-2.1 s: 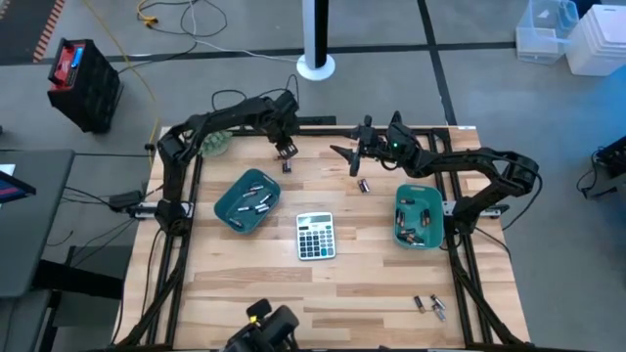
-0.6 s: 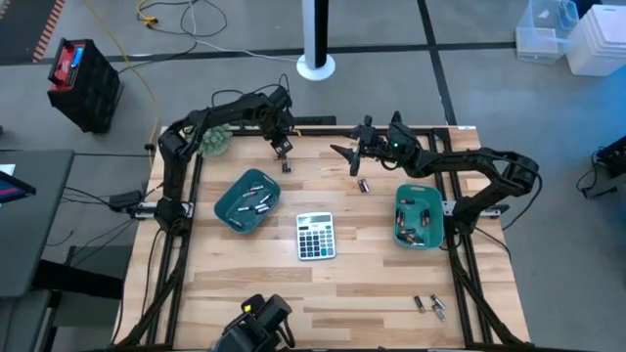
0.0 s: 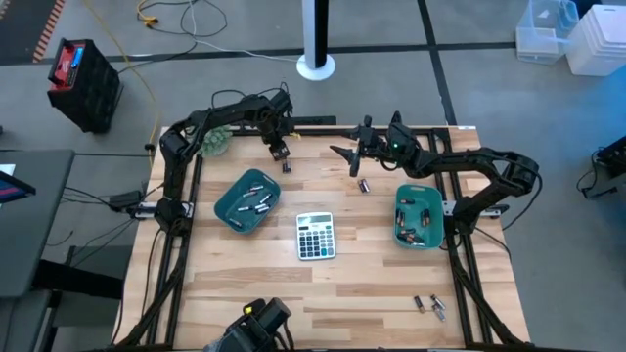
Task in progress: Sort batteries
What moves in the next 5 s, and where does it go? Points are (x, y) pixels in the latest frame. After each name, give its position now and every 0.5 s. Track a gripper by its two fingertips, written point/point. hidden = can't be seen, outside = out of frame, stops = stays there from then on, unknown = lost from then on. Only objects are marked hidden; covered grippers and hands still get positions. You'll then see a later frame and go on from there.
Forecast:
black and copper battery: hidden hidden hidden hidden hidden (317, 158) (351, 178) (372, 191) (387, 202) (402, 213) (411, 226)
robot's left gripper: (279, 149)/(281, 153) (277, 156)/(278, 160) (277, 160)/(278, 164) (279, 160)/(279, 162) (278, 158)/(278, 159) (302, 156)/(303, 158) (350, 181)/(350, 183) (389, 201)/(389, 203) (407, 214)/(407, 216) (407, 210)/(406, 217) (408, 202)/(407, 210)
robot's right gripper: (330, 146)/(334, 132) (330, 147)/(334, 133) (330, 147)/(334, 133) (330, 147)/(334, 133) (333, 146)/(338, 132) (347, 141)/(351, 125) (395, 138)/(399, 117) (406, 144)/(406, 122) (403, 146)/(402, 125) (405, 151)/(403, 129) (402, 154)/(400, 132)

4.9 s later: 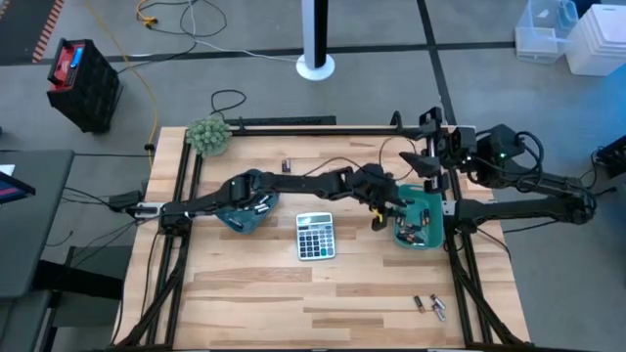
robot's left gripper: (408, 208)/(407, 216) (391, 179)/(391, 182) (335, 149)/(337, 151) (299, 145)/(303, 151) (296, 143)/(300, 149) (290, 140)/(294, 146) (285, 142)/(288, 148) (283, 138)/(286, 144) (285, 137)/(288, 144) (266, 140)/(270, 147) (259, 158)/(263, 165)
robot's right gripper: (403, 153)/(401, 132) (399, 156)/(398, 134) (383, 160)/(384, 139) (371, 167)/(375, 151) (355, 169)/(360, 155) (325, 170)/(329, 156) (312, 170)/(316, 156) (311, 173)/(314, 159) (313, 176)/(313, 162) (297, 174)/(296, 161) (291, 174)/(289, 159)

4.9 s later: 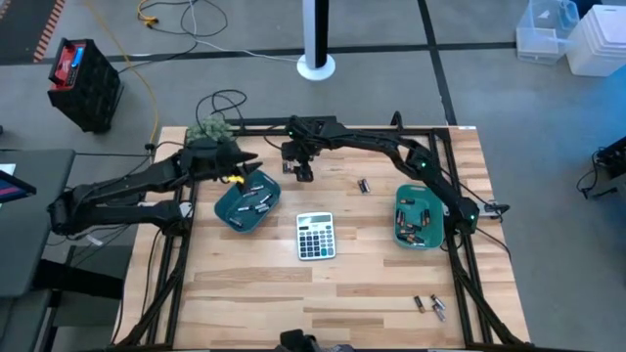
robot's left gripper: (259, 156)/(263, 163) (257, 161)/(260, 168) (257, 166)/(260, 174) (257, 168)/(260, 176) (257, 169)/(260, 177) (257, 169)/(260, 177) (258, 168)/(261, 175) (270, 159)/(274, 166) (276, 144)/(278, 152) (284, 144)/(286, 151) (276, 145)/(280, 150)
robot's right gripper: (291, 174)/(290, 159) (288, 164)/(286, 148) (285, 155)/(284, 141) (304, 174)/(300, 161) (297, 158)/(300, 146) (286, 162)/(294, 151) (277, 141)/(285, 128) (286, 119)/(294, 105) (307, 140)/(308, 123) (310, 147)/(307, 131) (313, 158)/(309, 144)

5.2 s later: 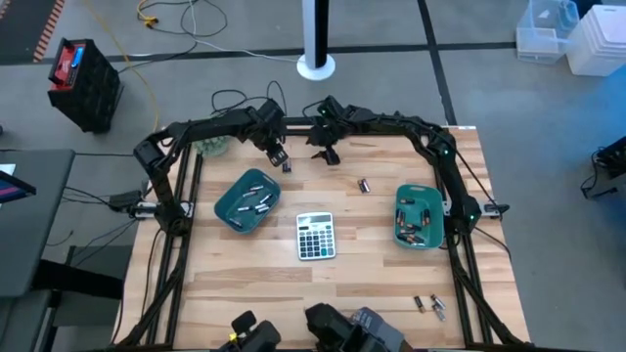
silver battery: (289, 165) (289, 165) hidden hidden (299, 170) (309, 178) (320, 188) hidden hidden hidden hidden
black and copper battery: (285, 166) (285, 166) hidden hidden hidden (291, 174) stops
robot's left gripper: (276, 147)/(280, 153) (277, 154)/(280, 160) (277, 158)/(281, 164) (281, 161)/(284, 166) (288, 163)/(291, 168) (288, 150)/(292, 156) (278, 140)/(280, 143) (268, 147)/(270, 151) (273, 154)/(275, 158) (277, 161)/(279, 165) (272, 158)/(274, 162)
robot's right gripper: (311, 159)/(306, 145) (310, 152)/(306, 138) (310, 152)/(306, 138) (310, 152)/(307, 138) (313, 163)/(308, 149) (320, 176)/(313, 163) (325, 177)/(319, 164) (334, 198)/(329, 184) (337, 210)/(331, 195) (341, 206)/(340, 204) (329, 193)/(329, 193)

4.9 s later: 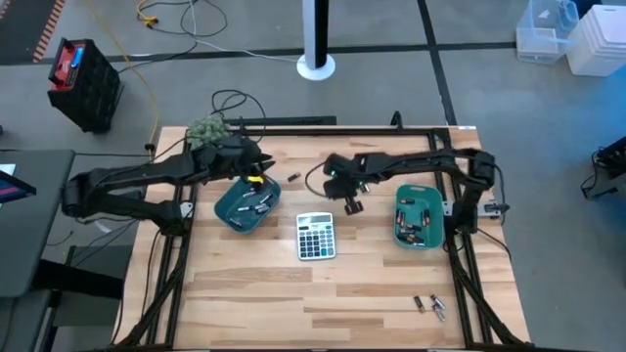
robot's left gripper: (273, 158)/(276, 162) (262, 154)/(265, 158) (255, 151)/(258, 156) (251, 147)/(255, 152) (264, 145)/(268, 149) (301, 150)/(303, 154) (343, 163)/(344, 169) (362, 179)/(363, 192) (360, 182)/(363, 195) (359, 183)/(362, 196) (358, 187)/(359, 202)
robot's right gripper: (335, 195)/(335, 195) (289, 191)/(289, 191) (256, 198)/(255, 194) (253, 189)/(251, 173) (296, 160)/(299, 148) (349, 146)/(355, 134) (377, 148)/(384, 137) (386, 149)/(393, 137) stops

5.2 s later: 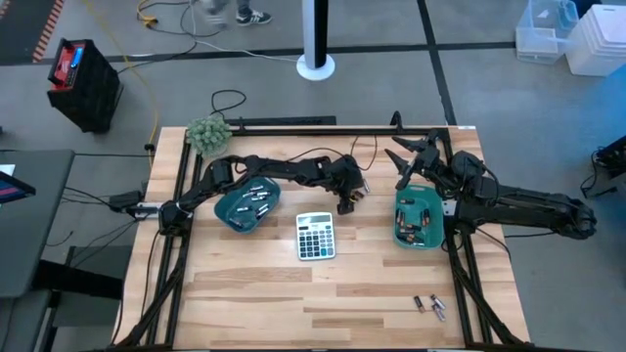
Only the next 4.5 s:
black and copper battery: (357, 194) (360, 192) (360, 197) (380, 201) (402, 205) (411, 217) (414, 223) stops
robot's left gripper: (358, 190)/(359, 202) (357, 195)/(358, 197) (357, 199)/(357, 201) (377, 200)/(377, 203) (399, 207)/(399, 210) (406, 209)/(405, 217) (398, 186)/(397, 197) (355, 164)/(355, 171) (344, 178)/(344, 185) (338, 192)/(338, 200)
robot's right gripper: (385, 149)/(393, 138) (385, 149)/(393, 138) (385, 149)/(393, 137) (391, 148)/(398, 136) (425, 150)/(431, 137) (426, 155)/(432, 141) (421, 158)/(426, 144) (393, 198)/(394, 183) (387, 251)/(386, 235) (402, 305)/(406, 288)

